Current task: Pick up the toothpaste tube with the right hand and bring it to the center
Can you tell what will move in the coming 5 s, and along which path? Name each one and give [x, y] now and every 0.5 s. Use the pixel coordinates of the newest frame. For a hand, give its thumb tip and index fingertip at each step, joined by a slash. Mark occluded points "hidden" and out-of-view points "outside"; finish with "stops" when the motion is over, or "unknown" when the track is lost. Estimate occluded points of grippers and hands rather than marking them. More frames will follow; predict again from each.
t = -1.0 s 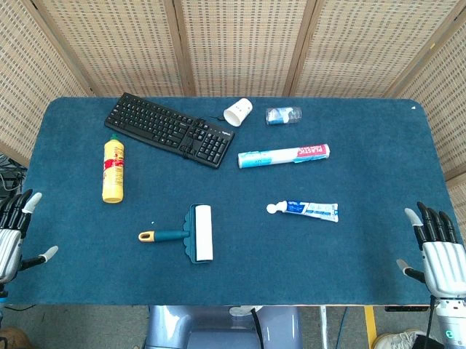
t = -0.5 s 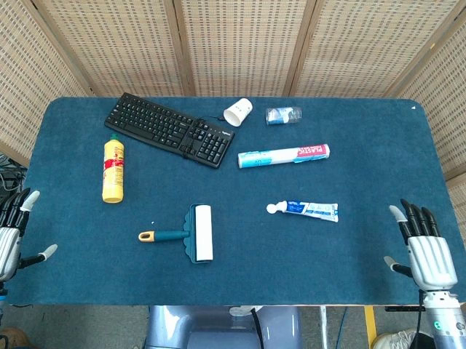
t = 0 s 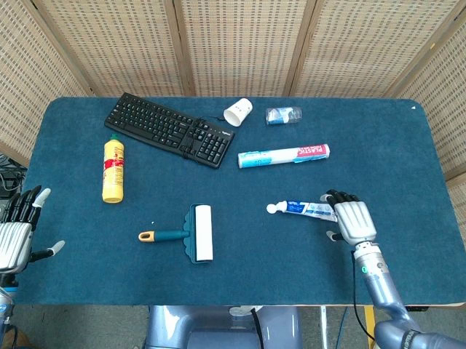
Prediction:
blue and white toothpaste tube: [304, 210] [304, 210] [304, 210] [305, 210] [306, 209] [301, 202] [275, 188] [236, 183] [214, 184] [208, 186] [213, 190]
left robot hand: [63, 242]/[49, 190] [64, 241]/[49, 189] [65, 241]/[52, 188] [66, 241]/[53, 188] [67, 241]/[54, 189] [72, 240]/[58, 188] [100, 222]/[84, 167] [135, 181]/[125, 136] [161, 160]/[162, 129] [182, 164]/[186, 136] [197, 168]/[197, 138]
right robot hand: [328, 233]/[321, 198] [315, 228]/[309, 198] [309, 221]/[305, 198] [307, 219]/[304, 199] [309, 217]/[307, 200] [304, 210]/[303, 193] [280, 196]/[278, 180] [242, 191]/[240, 174] [221, 193]/[218, 175] [214, 195]/[211, 177] [213, 199]/[206, 180]

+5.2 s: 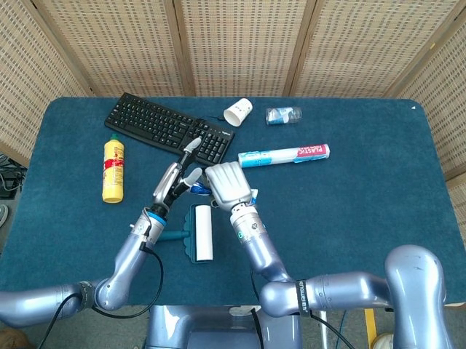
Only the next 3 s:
blue and white toothpaste tube: [217, 192] [220, 193] [224, 196] [221, 188] [246, 190] [267, 201] [249, 211]
left robot hand: [201, 169]/[200, 138] [201, 170]/[199, 140] [204, 173]/[203, 143] [186, 168]/[186, 136] [138, 167]/[130, 125] [102, 213]/[75, 159] [76, 225]/[51, 171]
right robot hand: [213, 201]/[205, 182] [210, 201]/[203, 182] [210, 201]/[205, 186] [216, 195]/[214, 180] [239, 196]/[237, 182] [258, 208]/[253, 196] [257, 222]/[244, 174]

